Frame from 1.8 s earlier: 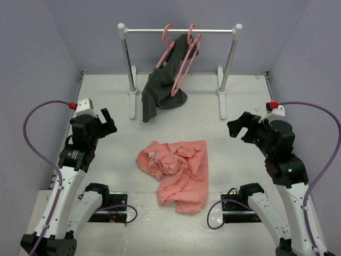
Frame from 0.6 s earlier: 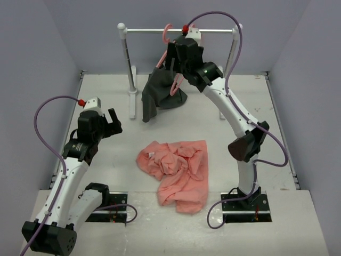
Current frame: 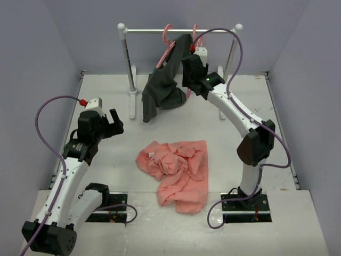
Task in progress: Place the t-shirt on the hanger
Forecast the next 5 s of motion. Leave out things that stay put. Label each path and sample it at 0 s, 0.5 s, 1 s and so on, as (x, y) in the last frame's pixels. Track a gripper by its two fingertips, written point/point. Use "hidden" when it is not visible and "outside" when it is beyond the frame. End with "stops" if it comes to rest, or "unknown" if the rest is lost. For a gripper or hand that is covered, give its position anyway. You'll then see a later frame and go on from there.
salmon pink t-shirt: (178, 173) (178, 173) (178, 173) (178, 173) (178, 173) (178, 173) (168, 146) (167, 145) stops
pink plastic hanger: (195, 62) (198, 62) (201, 61) (206, 60) (220, 83) (224, 101) (217, 105) (219, 103) (215, 104) (204, 107) (195, 102)
robot's left gripper: (103, 128)/(122, 124) (104, 128)/(122, 124) (104, 128)/(123, 124) (113, 127)/(131, 125) (144, 140)/(161, 144) (165, 158)/(165, 158) (154, 118)/(154, 118) (159, 156)/(159, 156) (148, 148)/(163, 154) (129, 147)/(139, 145) (131, 149)/(136, 147)
robot's right gripper: (189, 80)/(200, 81) (199, 77)/(201, 77) (200, 77)/(201, 78) (210, 71)/(211, 71) (225, 95)/(226, 95) (233, 118)/(234, 118) (226, 121)/(227, 120) (231, 119)/(232, 119) (225, 119)/(226, 119) (217, 122)/(218, 121) (212, 121)/(212, 121)

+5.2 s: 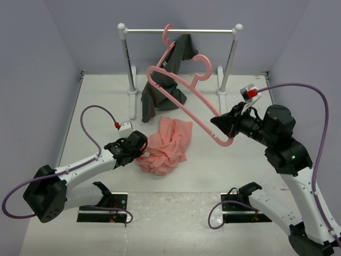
salmon pink t-shirt: (165, 146) (165, 146) (164, 147) (164, 147) (164, 146) (162, 144) (158, 141) (153, 137) (146, 136) (141, 136) (145, 136)
pink plastic hanger: (191, 100) (191, 114) (192, 133) (195, 131) (189, 135) (180, 140) (172, 137) (162, 131) (156, 130) (155, 128) (167, 126)
robot's left gripper: (134, 150)/(136, 150) (133, 143)/(133, 143) (134, 131)/(135, 131) (128, 150)/(137, 147) (134, 147)/(134, 147) (138, 131)/(138, 131) (144, 119)/(144, 119) (147, 116)/(147, 116) (142, 106)/(142, 106) (136, 98)/(154, 108) (129, 84)/(147, 105)
robot's right gripper: (212, 119)/(213, 118) (205, 130)/(206, 129) (209, 144)/(210, 144) (215, 139)/(215, 139) (210, 142)/(210, 142) (205, 147)/(205, 146) (195, 145)/(195, 144) (184, 139)/(184, 139) (180, 141)/(180, 140) (176, 138)/(176, 137) (191, 131)/(191, 130)

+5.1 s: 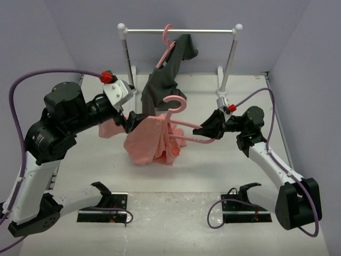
salmon pink t-shirt: (146, 137) (147, 133) (148, 136) (146, 134) (147, 135) (144, 139) (146, 142) (147, 144) stops
pink plastic hanger: (168, 126) (169, 113) (170, 117) (170, 117) (170, 119) (169, 123) (167, 118) (164, 113) stops
robot's left gripper: (137, 88)/(151, 113) (163, 119)/(164, 126) (160, 110)/(165, 133) (154, 103)/(160, 122) (163, 113)/(165, 118) (164, 125)/(164, 126) (154, 120)/(154, 121) (157, 117)/(157, 118) stops
robot's right gripper: (193, 132)/(193, 131) (196, 112)/(196, 111) (199, 120)/(199, 119) (202, 119)/(202, 118) (204, 121)/(204, 120) (203, 124)/(203, 122) (215, 102)/(233, 99) (171, 133)/(183, 132) (169, 147)/(179, 146) (181, 125)/(191, 125) (172, 145)/(176, 144)

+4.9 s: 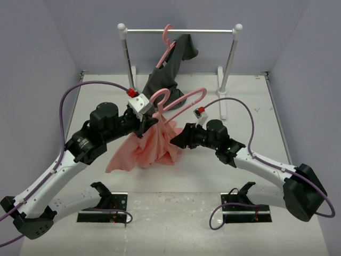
salmon pink t-shirt: (147, 145) (148, 145) (165, 137) (172, 137) (176, 138) (176, 140) (185, 145) (186, 142) (201, 140) (203, 142) (195, 139)
pink plastic hanger: (165, 113) (163, 114) (167, 118) (173, 121) (178, 122) (178, 124) (183, 135) (184, 130) (194, 121) (195, 121) (198, 120)
robot's left gripper: (157, 119)/(157, 119) (156, 120)/(156, 120) (156, 125)/(157, 125) (163, 128)/(163, 129) (169, 127)/(169, 127) (169, 130)/(169, 131) (176, 140)/(176, 140) (154, 112)/(168, 128) (125, 123)/(143, 129) (144, 118)/(144, 118) (123, 115)/(123, 115)
robot's right gripper: (171, 141)/(177, 140) (185, 137)/(186, 137) (218, 97)/(218, 97) (219, 87)/(219, 87) (192, 105)/(195, 103) (193, 115)/(202, 106) (176, 114)/(177, 113) (180, 110)/(180, 110) (199, 97)/(199, 96) (201, 98)/(201, 98) (207, 95)/(208, 95)

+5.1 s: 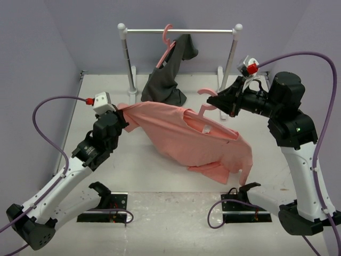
salmon pink t-shirt: (193, 139) (185, 142) (180, 143) (182, 144) (176, 146) (178, 146) (175, 144) (173, 141) (168, 138) stops
pink plastic hanger: (198, 119) (196, 128) (191, 129) (186, 125) (180, 126) (180, 127) (178, 124) (175, 118) (171, 112) stops
robot's left gripper: (120, 111)/(120, 111) (115, 110)/(115, 110) (109, 111)/(113, 109) (153, 90)/(161, 105) (186, 117)/(185, 125) (190, 122)/(190, 123) (187, 119)/(187, 119) (184, 111)/(184, 111) (182, 103)/(182, 103) (178, 103)/(178, 103) (178, 102)/(178, 102)
robot's right gripper: (209, 98)/(209, 98) (211, 110)/(211, 109) (206, 116)/(206, 115) (197, 111)/(197, 111) (190, 112)/(190, 111) (189, 114)/(190, 111) (207, 131)/(211, 116) (202, 131)/(203, 126) (198, 125)/(199, 123) (189, 127)/(190, 124) (187, 127)/(187, 126)

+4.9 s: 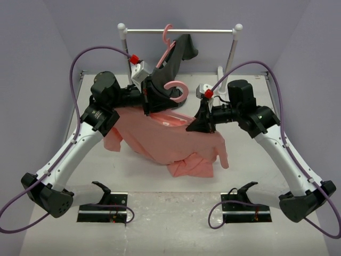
salmon pink t-shirt: (167, 138) (168, 136) (175, 134) (187, 126) (207, 111) (202, 100) (196, 88) (196, 91) stops
pink plastic hanger: (168, 111) (172, 110) (178, 109) (201, 99) (220, 73) (216, 56) (207, 48) (206, 55) stops
robot's left gripper: (178, 103)/(178, 103) (170, 94)/(174, 102) (147, 82)/(162, 97) (109, 89)/(132, 94) (97, 125)/(119, 125) (104, 130)/(124, 130) (105, 129)/(125, 129) (102, 129)/(122, 128) (90, 131)/(110, 126) (83, 132)/(103, 125) (83, 132)/(104, 125)
robot's right gripper: (186, 128)/(187, 127) (189, 127)/(189, 125) (196, 127)/(197, 126) (213, 121)/(213, 120) (239, 94)/(241, 93) (214, 92)/(215, 92) (204, 65)/(205, 65) (202, 73)/(204, 73) (207, 80)/(227, 82) (236, 117)/(258, 120) (241, 127)/(262, 131)

